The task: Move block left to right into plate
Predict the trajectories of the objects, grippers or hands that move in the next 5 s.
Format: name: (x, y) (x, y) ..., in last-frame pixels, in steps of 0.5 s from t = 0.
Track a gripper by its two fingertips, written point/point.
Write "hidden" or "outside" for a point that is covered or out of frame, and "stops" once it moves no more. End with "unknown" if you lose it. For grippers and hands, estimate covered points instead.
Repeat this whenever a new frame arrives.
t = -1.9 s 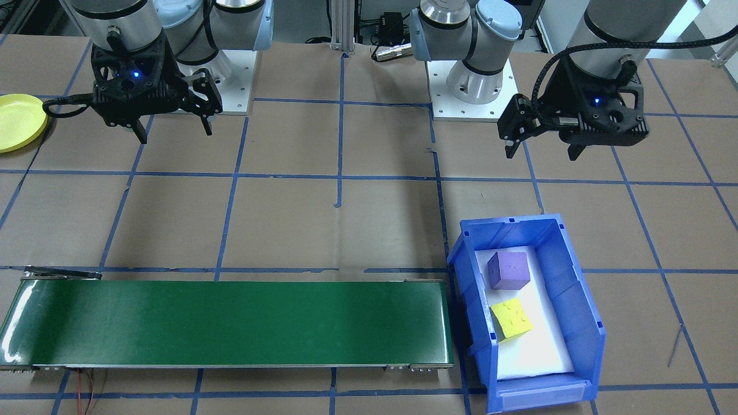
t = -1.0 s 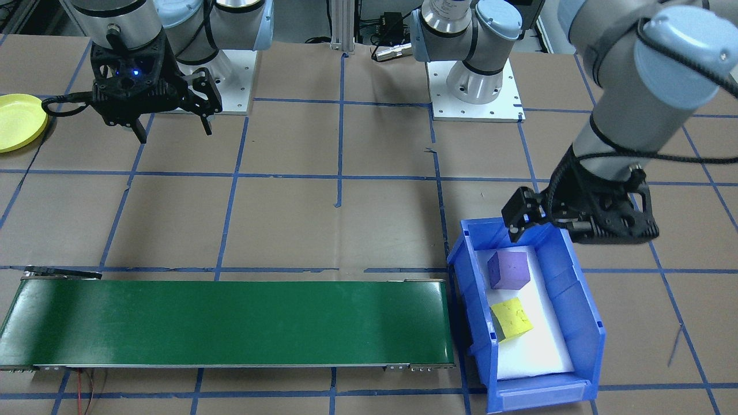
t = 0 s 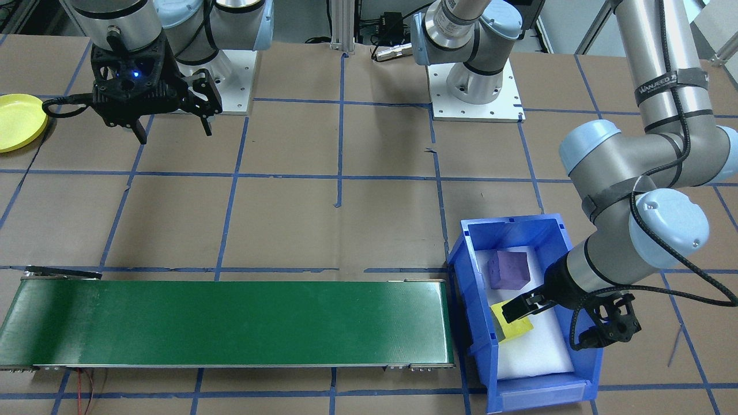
yellow block: (511, 318) (511, 318) (514, 315) (523, 307) (522, 300) (465, 304) (433, 311) (411, 318) (408, 317) (392, 314) (375, 312)
left gripper: (144, 143)/(210, 135) (143, 142)/(209, 134) (143, 142)/(209, 134) (143, 142)/(209, 134) (143, 142)/(209, 134) (143, 142)/(209, 134) (143, 142)/(209, 134) (143, 142)/(209, 134) (144, 143)/(210, 135) (137, 190)/(203, 180) (130, 238)/(197, 225)
right gripper: (506, 317)/(556, 331) (501, 326)/(539, 319) (501, 327)/(532, 308) (511, 314)/(543, 299) (510, 301)/(544, 292) (451, 296)/(486, 304) (418, 302)/(453, 314) (395, 309)/(430, 322) (389, 309)/(430, 321) (428, 301)/(477, 311) (467, 294)/(523, 302)

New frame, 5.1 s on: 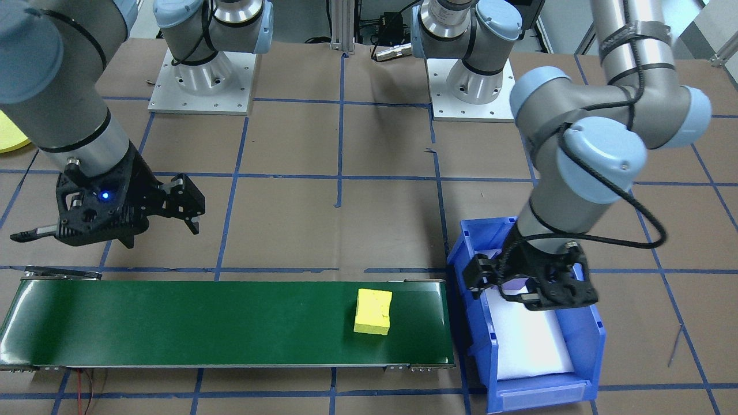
yellow block: (372, 311) (354, 311) (336, 311) (321, 311) (308, 311) (285, 313) (232, 310) (150, 303) (69, 296) hidden hidden
purple block: (509, 269) (509, 269) (509, 269) (515, 272) (527, 277) (513, 274) (487, 278) (452, 289) (417, 300) (408, 311) (398, 322)
left gripper: (129, 247)/(196, 233) (165, 279)/(228, 271) (198, 300)/(254, 298) (219, 304)/(269, 307) (230, 300)/(277, 307) (245, 302)/(283, 307) (211, 302)/(247, 304) (129, 298)/(169, 297) (48, 295)/(92, 289) outside outside
right gripper: (474, 293)/(532, 300) (486, 274)/(536, 280) (489, 269)/(532, 273) (495, 271)/(535, 274) (511, 274)/(547, 277) (496, 269)/(534, 273) (468, 271)/(507, 276) (432, 282)/(472, 288) (397, 293)/(437, 300) (399, 287)/(447, 291) (409, 274)/(465, 276)

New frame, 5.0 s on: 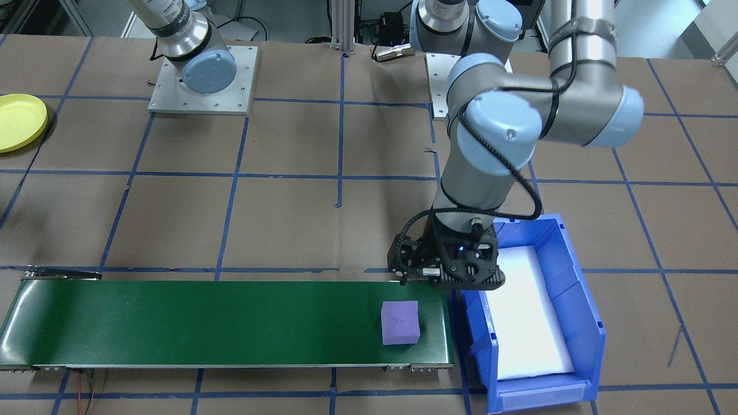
purple block: (400, 322) (382, 322) (363, 322) (344, 322) (325, 322) (306, 322) (286, 322) (267, 322) (248, 322) (228, 322) (208, 322)
right gripper: (401, 281)/(457, 284) (478, 202)/(538, 201) (486, 167)/(547, 167) (487, 137)/(548, 138) (485, 142)/(546, 144) stops

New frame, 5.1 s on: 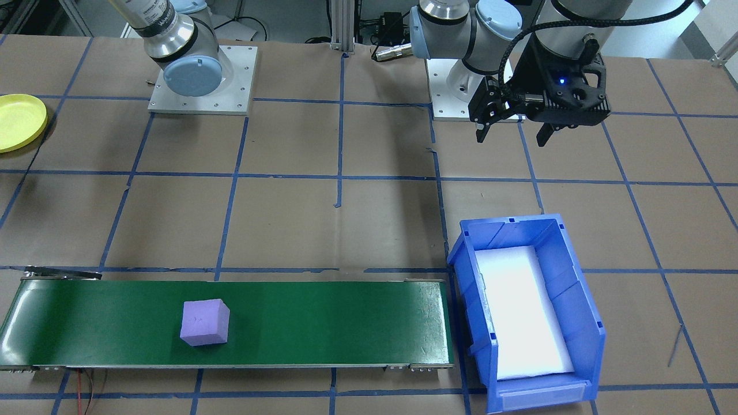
purple block: (204, 322) (186, 322) (167, 322) (147, 322) (127, 322) (111, 321) (95, 320) (70, 320) (51, 321) (33, 321) (17, 322)
left gripper: outside outside outside outside outside outside (0, 104)/(8, 99) outside outside outside (0, 314)/(22, 309)

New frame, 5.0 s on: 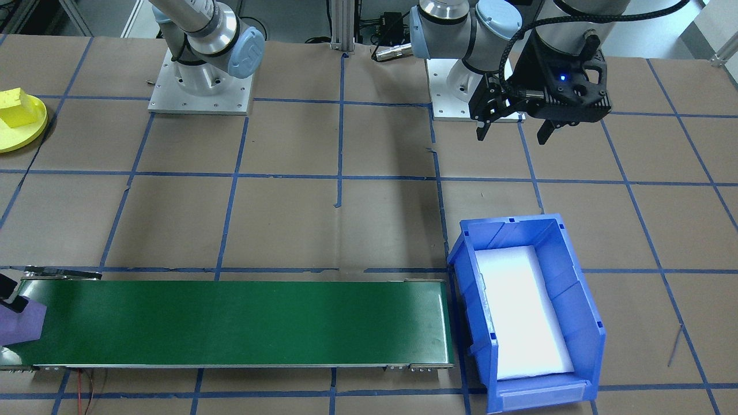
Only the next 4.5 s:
left gripper: (0, 314)/(22, 309) outside outside outside outside outside outside outside outside (113, 142)/(179, 145)
right gripper: (480, 139)/(542, 143) (480, 139)/(542, 143) (480, 139)/(542, 143) (483, 137)/(545, 140) (488, 133)/(550, 136) (492, 128)/(554, 130) (496, 124)/(558, 126) stops

